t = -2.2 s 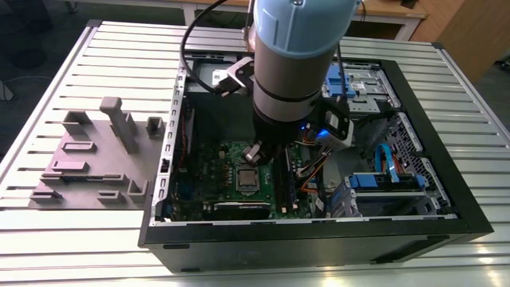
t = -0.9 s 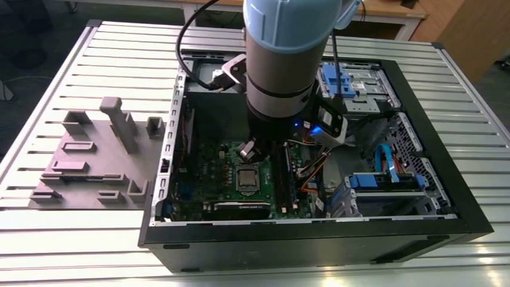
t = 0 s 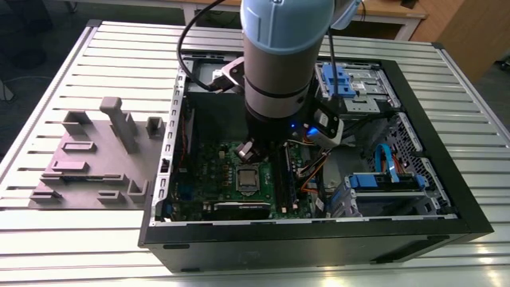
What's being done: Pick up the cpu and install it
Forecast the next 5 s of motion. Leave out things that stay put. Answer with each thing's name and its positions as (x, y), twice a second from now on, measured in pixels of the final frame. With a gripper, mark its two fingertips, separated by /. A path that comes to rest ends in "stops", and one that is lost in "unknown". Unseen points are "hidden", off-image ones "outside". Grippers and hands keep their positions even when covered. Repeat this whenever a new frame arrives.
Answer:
gripper: (270, 159)/(270, 160) (269, 159)/(269, 159) (269, 159)/(269, 159) (267, 160)/(267, 160) (267, 163)/(267, 163) (267, 166)/(266, 166) stops

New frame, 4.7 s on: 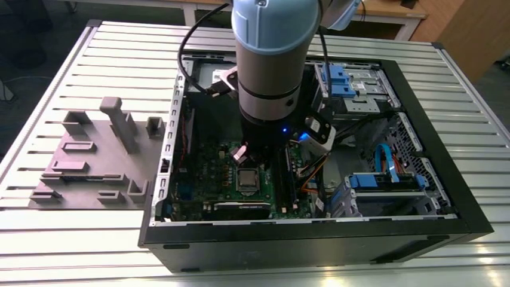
gripper: (267, 168)/(267, 168) (267, 169)/(267, 169) (266, 170)/(266, 170) (266, 172)/(266, 172) (266, 174)/(266, 174) (266, 176)/(266, 176) (266, 177)/(266, 177) (266, 178)/(266, 178) (266, 180)/(266, 180) stops

